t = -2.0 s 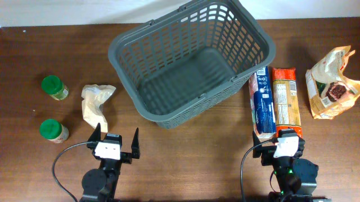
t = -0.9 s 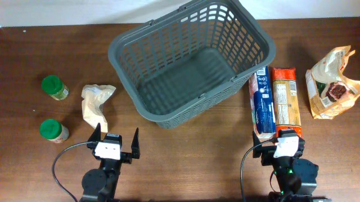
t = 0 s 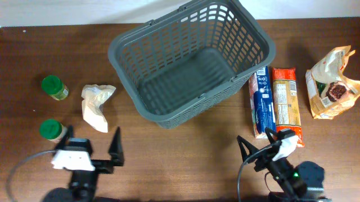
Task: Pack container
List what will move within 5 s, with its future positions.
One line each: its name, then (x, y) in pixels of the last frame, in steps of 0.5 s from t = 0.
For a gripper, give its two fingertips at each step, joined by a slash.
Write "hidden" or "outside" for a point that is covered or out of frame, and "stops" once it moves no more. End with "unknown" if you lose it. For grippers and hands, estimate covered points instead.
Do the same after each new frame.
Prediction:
grey plastic basket: (192, 63) (192, 63) (192, 63) (192, 63) (192, 63) (188, 57) (189, 53) (191, 52) (192, 52) (192, 52) (186, 52)
robot's left gripper: (79, 126)/(116, 127) (73, 94)/(114, 95) (129, 107)/(138, 113) (176, 150)/(176, 150) (190, 134)/(190, 134) (176, 117)/(176, 117) (156, 103)/(156, 103) (145, 97)/(147, 98) (92, 89)/(107, 92) (75, 90)/(92, 91) (66, 93)/(84, 93)
robot's right gripper: (242, 137)/(265, 129) (265, 116)/(295, 112) (272, 71)/(286, 71) (259, 61)/(259, 61) (250, 56)/(250, 56) (244, 65)/(244, 65) (240, 74)/(240, 74) (252, 56)/(252, 56) (300, 45)/(300, 45) (273, 41)/(273, 41) (266, 39)/(266, 39)

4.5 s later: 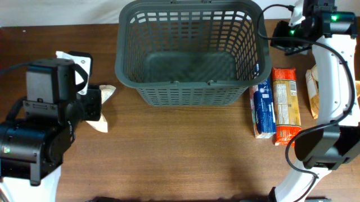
grey plastic basket: (192, 52) (186, 52) (181, 52) stops
orange printed food bag: (332, 84) (332, 84) (332, 84) (332, 84) (332, 84) (331, 85) (330, 86) (326, 87) (312, 21) (196, 20) (200, 44)
robot's left gripper: (75, 90)/(92, 91) (66, 93)/(84, 93) (67, 98)/(85, 98) (55, 101)/(95, 101) stops
robot's right gripper: (273, 41)/(273, 41) (266, 39)/(266, 39) (254, 38)/(254, 38) (305, 43)/(312, 45) (349, 39)/outside (330, 65)/(358, 75) (319, 83)/(327, 86) (323, 79)/(325, 80) outside (199, 14)/(199, 14) (200, 39)/(200, 39)

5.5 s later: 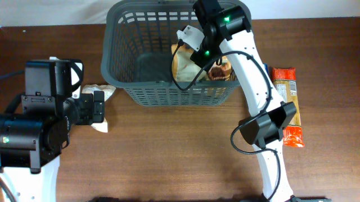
red spaghetti packet: (287, 107) (287, 107) (287, 107) (287, 107) (292, 91) (311, 33) (177, 20) (181, 38) (178, 63) stops
robot's right gripper: (200, 61)/(200, 61) (197, 63)/(202, 56) (309, 5)/(339, 4) (284, 83)/(303, 88) (285, 103)/(287, 103) (307, 26)/(308, 26) (183, 9)/(183, 8) (178, 36)/(189, 12) outside (278, 68)/(301, 75) (261, 99)/(264, 100)

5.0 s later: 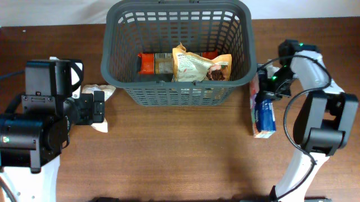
blue tissue multipack: (262, 102) (220, 51) (188, 23) (187, 38) (179, 51) (178, 53) stops
cream plastic pouch: (97, 107) (97, 107) (97, 107) (97, 107) (97, 107) (97, 107) (97, 107) (95, 104) (91, 99) hidden hidden
robot's left gripper: (55, 101)/(96, 101) (55, 101)/(96, 101) (55, 101)/(96, 101) (55, 101)/(96, 101) (55, 101)/(96, 101) (58, 92)/(99, 92) (63, 87)/(95, 79) (76, 107)/(102, 103) (93, 105)/(93, 105) (64, 29)/(64, 29) (170, 11)/(170, 11)
robot's right gripper: (261, 99)/(264, 100) (261, 8)/(264, 6) (186, 17)/(186, 14) (189, 43)/(192, 30) (212, 20)/outside (324, 34)/(356, 42) (320, 40)/(348, 51) stops

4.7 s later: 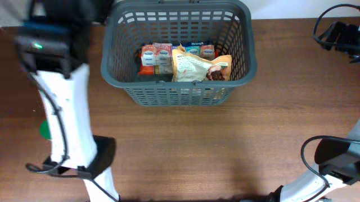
robot's left gripper: outside (186, 21)/(187, 22) (167, 5)/(186, 31) (14, 40)/(52, 32) (46, 89)/(69, 78) (53, 96)/(74, 86) (57, 96)/(70, 90) (51, 60)/(66, 56) (153, 26)/(166, 42) (152, 58)/(161, 71) (132, 70)/(143, 81)

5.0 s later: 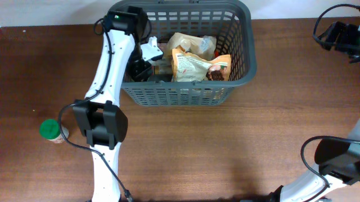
green-lidded white jar: (54, 131) (54, 131) (54, 131) hidden (54, 131) (54, 131) (54, 131) (45, 87) (97, 52) (159, 63) (158, 67)
robot's left gripper: (132, 70)/(143, 81) (134, 73)/(144, 84) (130, 53)/(149, 71) (15, 42)/(56, 44) (33, 124)/(59, 111) (47, 139)/(68, 129) (52, 138)/(65, 132) (52, 118)/(63, 112) (104, 22)/(117, 32) (152, 51)/(158, 63) (153, 65)/(159, 75)

